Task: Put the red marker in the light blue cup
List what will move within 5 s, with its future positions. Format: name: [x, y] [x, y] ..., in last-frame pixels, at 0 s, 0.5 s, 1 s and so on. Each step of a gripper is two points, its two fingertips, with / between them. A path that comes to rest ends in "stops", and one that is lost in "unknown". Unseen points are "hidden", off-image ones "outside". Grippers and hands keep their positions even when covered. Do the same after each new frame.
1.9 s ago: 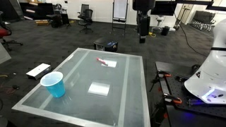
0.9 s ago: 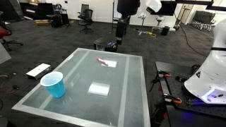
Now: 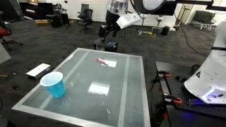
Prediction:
gripper: [113, 37]/[103, 42] [110, 42]/[100, 45] [111, 46]/[101, 49] [111, 49]/[101, 52] [109, 52]/[100, 55] [108, 53]/[100, 57] [107, 54]/[99, 57] [105, 56]/[97, 60] [106, 57]/[98, 61] [106, 59]/[99, 62] [103, 61]/[102, 62]

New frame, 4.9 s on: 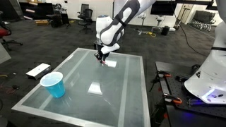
red marker: [102, 62] [100, 60] [94, 54] [92, 50] [90, 50] [87, 53] [84, 55] [80, 56] [73, 55] [65, 53] [61, 56]
gripper: [104, 61]/[101, 62] [102, 60]/[100, 61] [96, 55]/[94, 55] [93, 49]/[92, 50] [91, 49]/[89, 50] [89, 53]/[87, 54] [88, 54]/[87, 55] [83, 56]/[81, 57] [75, 55]/[74, 55] [68, 55]/[67, 55] [63, 58]/[63, 59]

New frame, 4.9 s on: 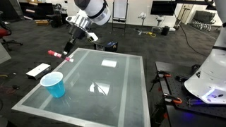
red marker: [61, 56] [61, 57] [57, 57] [53, 58] [50, 62] [46, 63] [46, 65] [47, 68] [48, 73] [50, 78] [51, 83]
gripper: [63, 58]/[63, 58] [64, 59]/[64, 60] [60, 59]/[60, 60] [55, 60]/[56, 61] [52, 65]/[53, 65] [48, 66]/[49, 67] [47, 67]/[48, 69] [48, 71]/[50, 72] [50, 73]/[51, 74] [51, 75]/[52, 77] [51, 73]/[56, 79]

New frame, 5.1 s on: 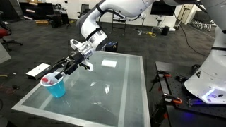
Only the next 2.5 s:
red marker: [52, 84] [56, 89] stops
gripper: [51, 73]/[57, 79] [49, 71]/[55, 78] [42, 66]/[50, 74] [37, 53]/[45, 62] [41, 42]/[49, 52] [44, 40]/[53, 50]

